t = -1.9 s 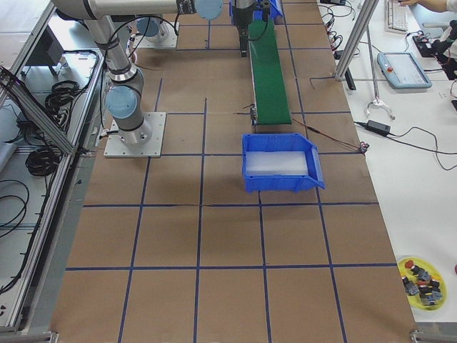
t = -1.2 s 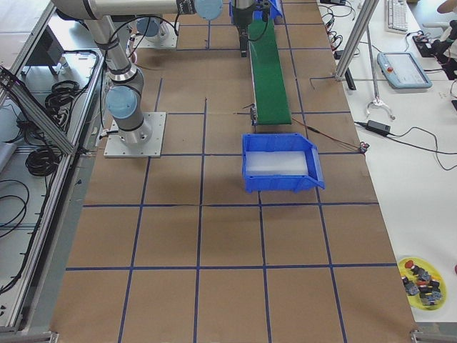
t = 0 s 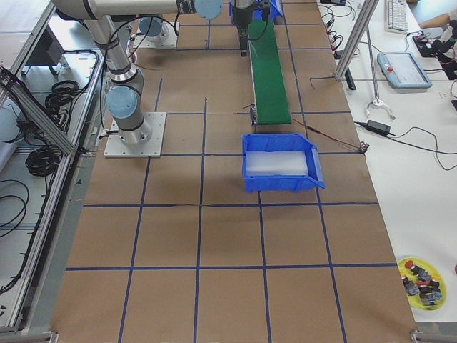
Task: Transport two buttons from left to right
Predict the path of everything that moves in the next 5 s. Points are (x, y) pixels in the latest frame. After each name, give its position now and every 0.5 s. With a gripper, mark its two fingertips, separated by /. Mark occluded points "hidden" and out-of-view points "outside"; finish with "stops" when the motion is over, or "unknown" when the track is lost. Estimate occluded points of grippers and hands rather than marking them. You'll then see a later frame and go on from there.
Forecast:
robot's left gripper: outside outside outside outside outside (240, 0)/(241, 7) (238, 6)/(240, 13) (238, 7)/(239, 14) (239, 8)/(240, 11) outside outside

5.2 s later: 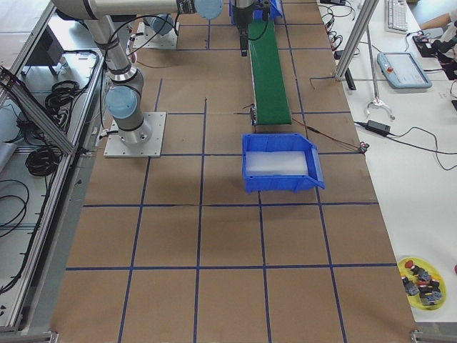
yellow-capped push button: hidden hidden hidden (261, 23) (261, 25) (261, 27) (261, 29) (262, 32) (262, 34) (263, 36) (263, 39)
robot's left gripper: outside outside (260, 13)/(260, 17) (258, 22)/(258, 26) (258, 19)/(259, 26) (261, 3)/(262, 12) outside outside outside outside outside

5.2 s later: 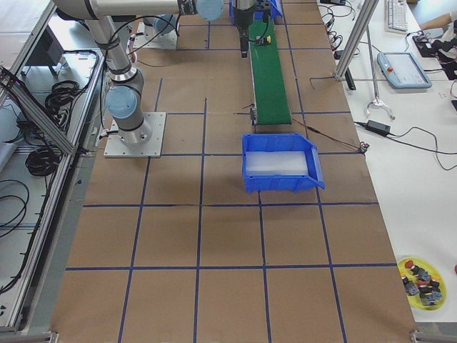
yellow-capped push button: (264, 40) (264, 43) (264, 45) (264, 48) (265, 51) (265, 54) (266, 56) (266, 59) (267, 62) (267, 64) (268, 67)
robot's left gripper: outside/(250, 4) (249, 4)/(250, 11) (252, 5)/(252, 13) (254, 6)/(255, 13) (254, 8)/(255, 12) (256, 3)/(257, 6) outside outside outside/(263, 0) (261, 13)/(262, 17) (261, 22)/(262, 25)

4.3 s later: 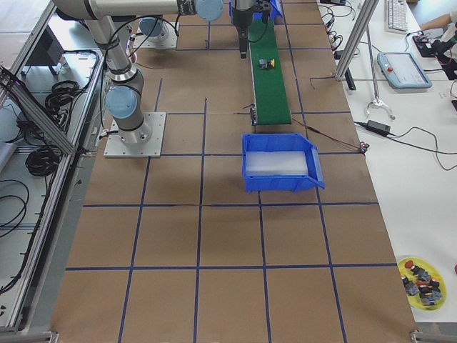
yellow-capped push button: (267, 64) (267, 66) (268, 69) (268, 72) (269, 75) (269, 78) (270, 81) (270, 84) (270, 87) (271, 90) (271, 93)
robot's left gripper: (262, 9)/(263, 12) (261, 21)/(263, 25) (260, 21)/(262, 24) (258, 22)/(260, 26) (260, 14)/(264, 21) outside/(263, 3) outside stops
robot's right gripper: (243, 45)/(243, 58) (243, 45)/(243, 59) (243, 45)/(243, 59) (243, 46)/(243, 59) (243, 46)/(243, 59) (243, 46)/(243, 59) (243, 46)/(243, 59) (248, 49)/(247, 62) (267, 67)/(267, 81) (275, 77)/(274, 91) (276, 81)/(275, 95)

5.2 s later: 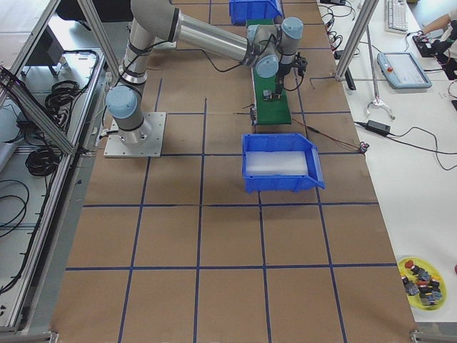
yellow-capped push button: (271, 95) (273, 93) (275, 92) (278, 96) (287, 113) (280, 134) (271, 157) (265, 161) (260, 165) stops
red-capped push button: hidden hidden hidden hidden hidden hidden (265, 54) (265, 56) (266, 59) (267, 62) (267, 65)
robot's right gripper: (277, 83)/(276, 96) (272, 89)/(271, 102) (269, 95)/(268, 101) (272, 87)/(272, 93) (282, 105)/(283, 113) (276, 137)/(277, 146) (265, 155)/(266, 163) (257, 162)/(258, 170) (255, 161)/(255, 170) (259, 155)/(260, 172) (277, 141)/(280, 160)

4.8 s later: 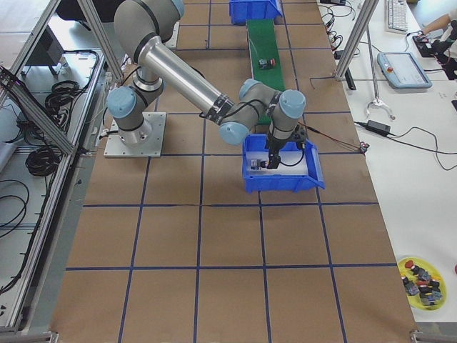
red-capped push button: (267, 64) (267, 67) (268, 70) (268, 72) (268, 75) (269, 78) (270, 82) (270, 85) (270, 88) (271, 91) (271, 94)
robot's right gripper: (268, 150)/(269, 168) (284, 124)/(289, 142) (280, 85)/(282, 100) (271, 65)/(269, 79) (268, 67)/(266, 81) (268, 70)/(265, 83) (268, 73)/(265, 86) (268, 76)/(265, 90) (269, 79)/(267, 92) (273, 79)/(270, 93) (275, 83)/(273, 98)

